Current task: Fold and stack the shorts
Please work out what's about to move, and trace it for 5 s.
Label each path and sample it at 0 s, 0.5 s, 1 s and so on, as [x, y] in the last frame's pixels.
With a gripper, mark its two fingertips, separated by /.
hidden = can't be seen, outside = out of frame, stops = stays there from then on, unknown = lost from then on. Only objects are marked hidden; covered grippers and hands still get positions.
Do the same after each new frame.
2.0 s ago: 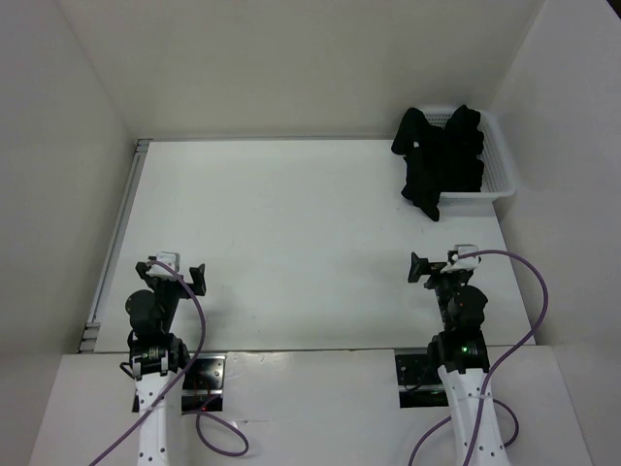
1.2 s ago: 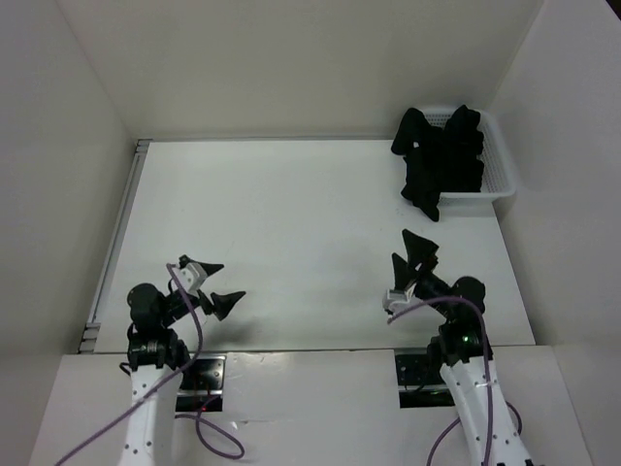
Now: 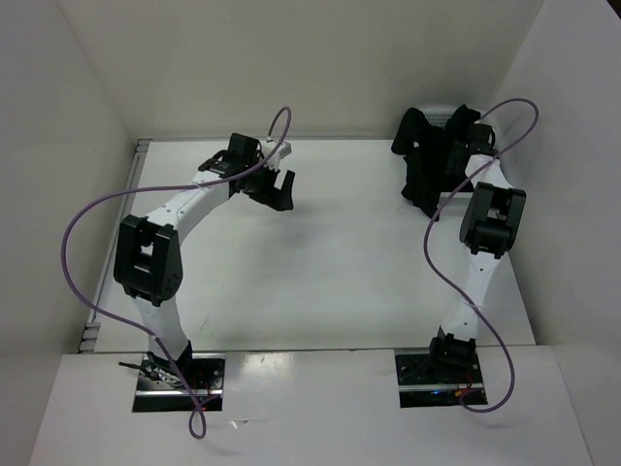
black shorts: [440, 160] [440, 160] [439, 113] [373, 88] [311, 169] [281, 209] [281, 209] [282, 209] [283, 208] [278, 203] [272, 212]
robot's left gripper: [271, 196]/[293, 207] [275, 201]/[297, 212] [267, 194]/[291, 206] [219, 164]/[250, 173] [195, 191]/[226, 198] [229, 235]/[254, 245] [243, 250]/[261, 258] [262, 254]/[263, 254] [262, 256]/[262, 256] [221, 207]/[221, 207] [170, 175]/[170, 175]
robot's right gripper: [454, 174]/[477, 179] [458, 168]/[458, 168] [465, 47]/[466, 47] outside [267, 68]/[299, 66] [284, 129]/[321, 109] [299, 165]/[322, 163] [298, 148]/[319, 151] [306, 156]/[312, 158] [313, 147]/[313, 147] [338, 170]/[338, 170]

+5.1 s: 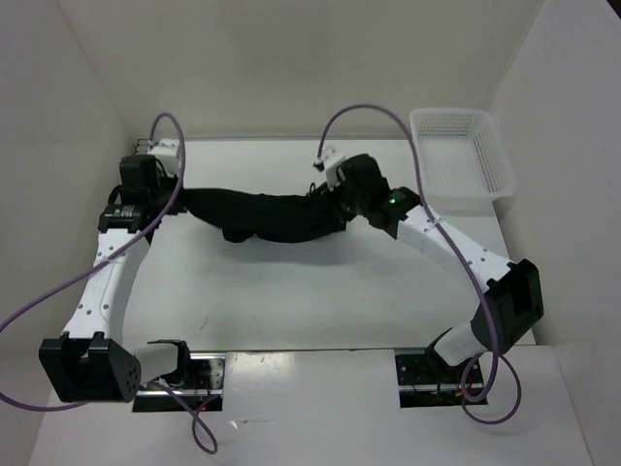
black shorts: [271, 215] [272, 249] [272, 249] [272, 248] [265, 208] [257, 158] [265, 207] [266, 214] [271, 214] stops
robot's left gripper: [183, 197]/[183, 197] [196, 286]/[215, 290] [205, 285]/[228, 289] [226, 292]/[227, 292] [207, 253]/[207, 253] [154, 153]/[154, 153] [190, 265]/[205, 268] [166, 241]/[184, 240] [188, 222]/[203, 221] [202, 232]/[212, 232] [202, 225]/[202, 225]
robot's right gripper: [332, 208]/[336, 204] [345, 259]/[356, 245] [330, 262]/[338, 252] [330, 260]/[330, 260] [311, 183]/[311, 183] [328, 85]/[328, 85] [327, 250]/[327, 250] [348, 236]/[348, 236] [356, 242]/[356, 242] stops

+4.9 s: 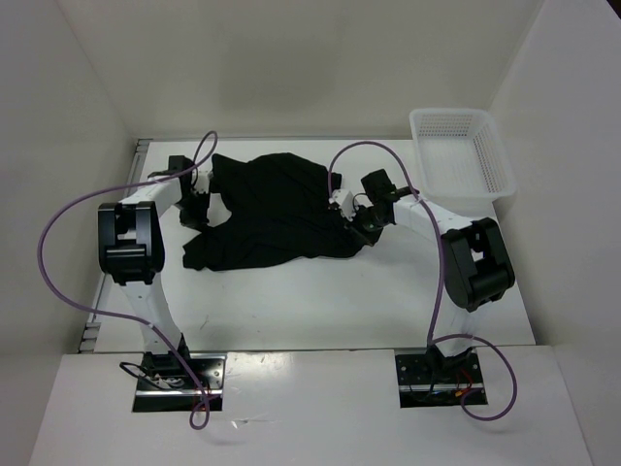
robot's left gripper: [206, 231]/[206, 231] [172, 186]/[181, 185] [169, 219]/[187, 217] [194, 219]/[207, 218] [195, 212]/[195, 212] [221, 181]/[230, 181] [190, 200]/[206, 198] [199, 215]/[213, 213] [204, 213]/[214, 212] [211, 217]/[211, 217] [157, 209]/[157, 209]
robot's right gripper: [357, 244]/[357, 244] [354, 247]/[354, 247] [354, 243]/[354, 243] [350, 243]/[350, 243] [350, 242]/[350, 242] [346, 235]/[346, 235] [344, 235]/[344, 235] [343, 236]/[343, 236] [343, 237]/[343, 237] [344, 238]/[344, 238] [344, 231]/[344, 231]

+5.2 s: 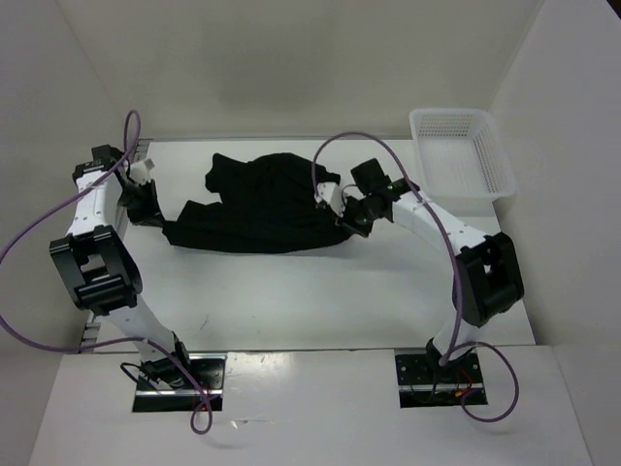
black shorts: [264, 207] [271, 257] [268, 262] [268, 262] [268, 262] [268, 263] [265, 265] [262, 266] [262, 266] [260, 263] [259, 252]
robot's left gripper: [167, 226]/[167, 226] [163, 308]/[163, 308] [144, 313]/[163, 312] [186, 200]/[203, 200] [217, 207]/[233, 207] [235, 204]/[235, 204] [191, 223]/[191, 223] [177, 205]/[199, 206] [214, 207]/[233, 209] [223, 211]/[223, 211] [175, 165]/[175, 165]
robot's right gripper: [347, 234]/[347, 234] [363, 304]/[363, 304] [374, 318]/[368, 289] [349, 201]/[361, 193] [345, 204]/[359, 200] [343, 218]/[356, 213] [347, 231]/[347, 231] [339, 222]/[340, 222] [337, 222]/[338, 222] [336, 217]/[336, 217] [337, 194]/[337, 194]

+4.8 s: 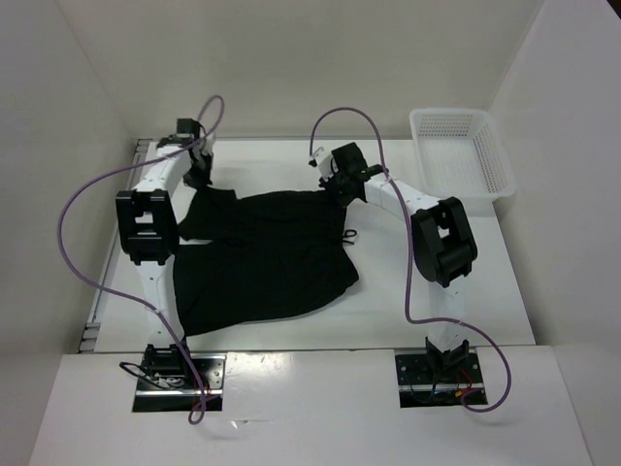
black shorts: [258, 258] [259, 247] [256, 250] [255, 251] [255, 251] [254, 249] [262, 228] [274, 251] [273, 259] [273, 274] [274, 280]
robot's left gripper: [205, 190]/[205, 190] [184, 203]/[188, 203] [181, 202]/[198, 201] [187, 207]/[204, 206] [195, 205]/[202, 204] [194, 187]/[194, 187] [172, 145]/[172, 145] [186, 219]/[186, 219] [176, 233]/[176, 233] [184, 295]/[184, 295] [174, 288]/[174, 288]
robot's right gripper: [337, 201]/[337, 201] [339, 202]/[339, 202] [332, 213]/[332, 212] [333, 215]/[333, 215] [332, 216]/[333, 216] [336, 210]/[336, 209] [343, 177]/[343, 177] [350, 206]/[350, 206] [360, 233]/[360, 233] [365, 273]/[365, 272] [366, 275]/[366, 275]

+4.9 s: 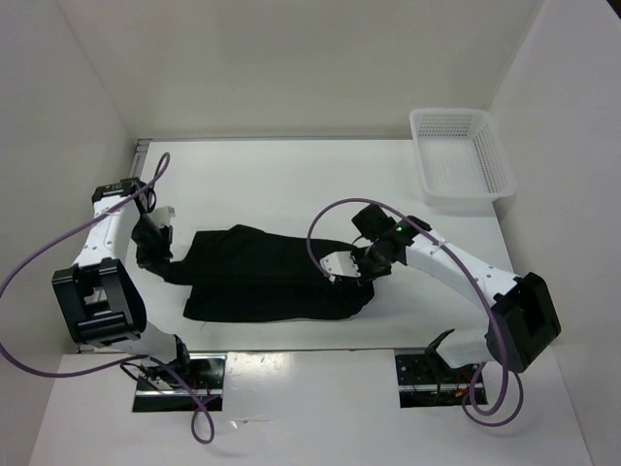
black shorts: [274, 278] [274, 287] [275, 289] [275, 289] [275, 279] [277, 236] [278, 219] stops
robot's left gripper: [171, 280]/[171, 280] [175, 318]/[180, 318] [147, 267]/[156, 268] [199, 283]/[207, 286] [200, 286]/[208, 288] [202, 242]/[212, 243] [204, 228]/[219, 230] [207, 241]/[220, 243] stops
robot's right gripper: [367, 273]/[367, 273] [374, 313]/[361, 296] [349, 275]/[344, 247] [333, 269]/[333, 269] [354, 283]/[354, 283] [340, 207]/[341, 206] [344, 213]/[347, 207] [355, 242]/[357, 236] [325, 205]/[344, 187] [352, 218]/[377, 221] [349, 239]/[369, 246]

